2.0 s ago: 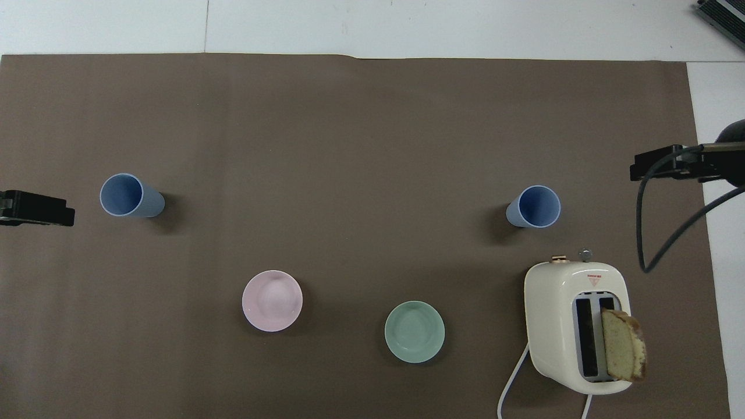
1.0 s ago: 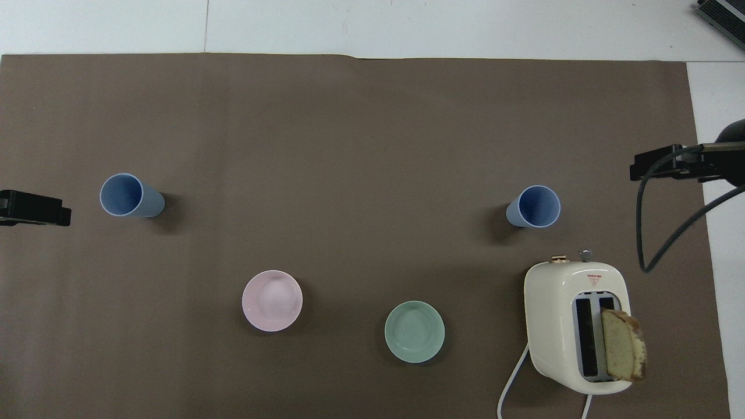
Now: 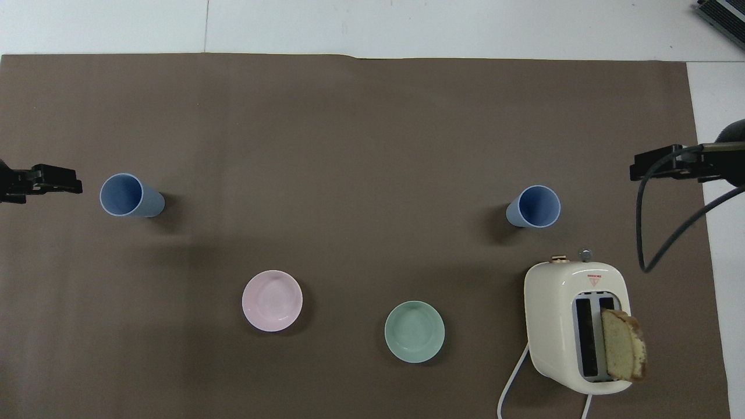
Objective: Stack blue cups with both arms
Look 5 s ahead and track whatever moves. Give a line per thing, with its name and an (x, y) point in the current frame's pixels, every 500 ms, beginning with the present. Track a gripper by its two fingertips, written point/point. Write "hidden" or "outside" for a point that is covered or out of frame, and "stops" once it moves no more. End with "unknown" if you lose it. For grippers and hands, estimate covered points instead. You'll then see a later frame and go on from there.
blue cup: (132, 197) (132, 197) (132, 197) (132, 197) (124, 173) (146, 153) (294, 179) (326, 187) (346, 190) (345, 193) (341, 194)
robot's left gripper: (73, 185)/(18, 194) (105, 188)/(60, 201) (119, 200)/(77, 213) (112, 203)/(93, 209) (94, 174)/(92, 175) (185, 158)/(183, 159) (293, 190)/(292, 191) (320, 194)/(318, 195) (326, 195)/(324, 196) (325, 196)/(324, 196) (335, 187)/(303, 200)

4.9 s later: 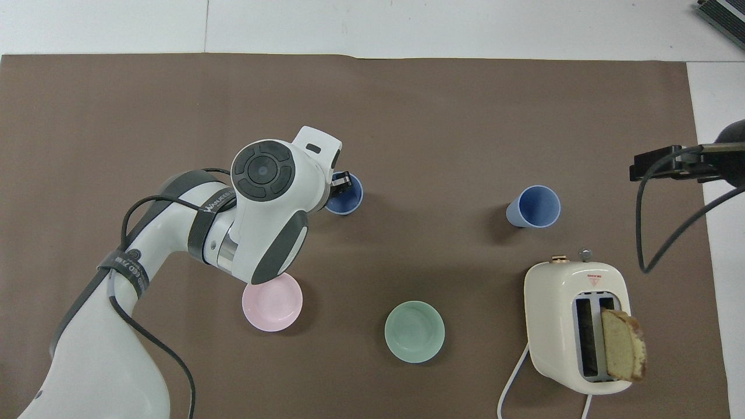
blue cup: (533, 208) (533, 208) (533, 208) (533, 208) (533, 208) (533, 208) (533, 208) (522, 203) (482, 174) (416, 160) (361, 159)
robot's left gripper: (334, 191)/(309, 201) (280, 164)/(234, 182) (169, 179)/(112, 183) (109, 193)/(45, 188) (75, 209)/(3, 203) stops
robot's right gripper: (699, 175)/(635, 174) (682, 174)/(621, 173) (634, 172)/(581, 171) (594, 178)/(549, 179) (584, 193)/(540, 194) (577, 200)/(535, 200) (562, 204)/(539, 204) (540, 203)/(538, 203) (504, 176)/(502, 176) (442, 164)/(440, 164) (387, 162)/(385, 162)

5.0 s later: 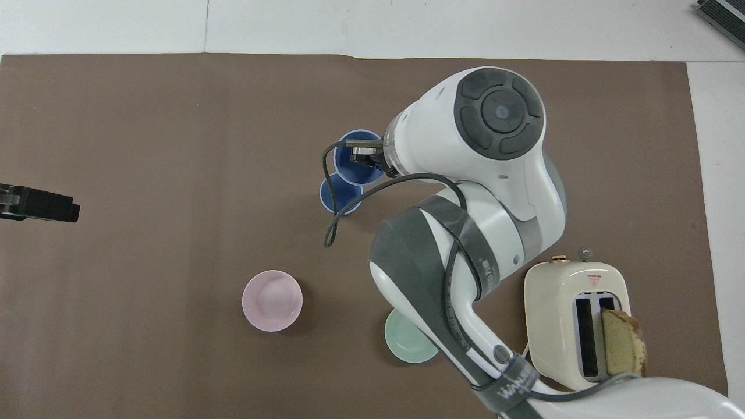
blue cup: (359, 159) (342, 172) (338, 181) (339, 185) (340, 188) stops
robot's right gripper: (385, 164)/(382, 163) (361, 179)/(359, 179) (362, 184)/(360, 184) (363, 189)/(360, 188) (364, 192)/(362, 192) (363, 191)/(361, 191) (372, 191)/(354, 190) (396, 182)/(350, 177) (467, 155)/(416, 147) (547, 157)/(490, 153) (629, 163)/(564, 165)

